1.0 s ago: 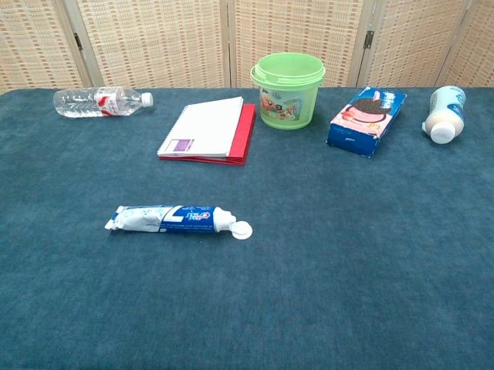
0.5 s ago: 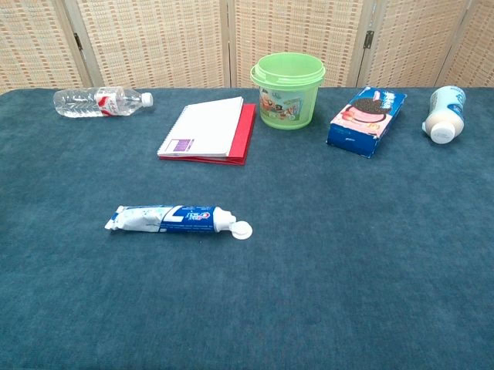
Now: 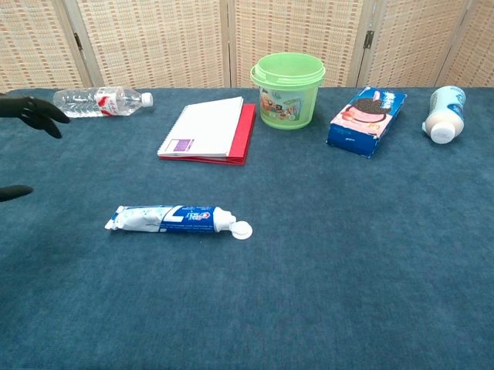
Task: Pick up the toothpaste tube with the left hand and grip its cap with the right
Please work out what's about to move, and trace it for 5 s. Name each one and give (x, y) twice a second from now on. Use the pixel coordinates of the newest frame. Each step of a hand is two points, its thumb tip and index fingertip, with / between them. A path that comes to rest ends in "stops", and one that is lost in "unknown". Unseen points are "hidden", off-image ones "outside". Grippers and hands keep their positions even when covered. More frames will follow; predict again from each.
blue and white toothpaste tube: (176, 220) (176, 220) (176, 220) (176, 220) (177, 218) (183, 200) (198, 154) (217, 120) (230, 105) (235, 111) (229, 137)
left robot hand: (32, 190)/(69, 121) (115, 217)/(147, 161) (147, 227)/(175, 189) (159, 231)/(181, 203) (164, 228)/(179, 205) (173, 209)/(182, 185) (181, 166)/(194, 137) (193, 137)/(208, 100) (203, 124)/(220, 82) (208, 131)/(226, 90) (203, 153)/(221, 117)
right robot hand: outside outside outside outside outside outside outside (422, 126)/(467, 0) (380, 123)/(414, 0) (346, 118)/(374, 0) (333, 114)/(360, 0)

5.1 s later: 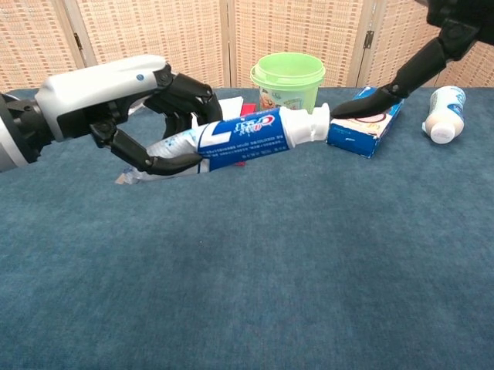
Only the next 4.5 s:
blue and white toothpaste tube: (227, 143) (211, 119) (219, 110) (225, 90) (229, 78) (226, 76) (221, 79) (206, 112) (183, 166) (164, 201)
left robot hand: (201, 158)/(219, 123) (186, 137)/(201, 102) (195, 131)/(208, 92) (200, 114)/(212, 74) (204, 102)/(214, 61) (202, 97)/(213, 57) (198, 99)/(209, 59) (187, 128)/(200, 93) (170, 175)/(184, 148) (147, 197)/(171, 153)
right robot hand: (331, 113)/(359, 0) (340, 109)/(309, 0) (355, 0)/(291, 18) (333, 0)/(267, 15) (317, 0)/(248, 2) (301, 0)/(229, 0) (289, 0)/(222, 6) (338, 0)/(279, 6) (426, 0)/(380, 0) (470, 0)/(425, 0)

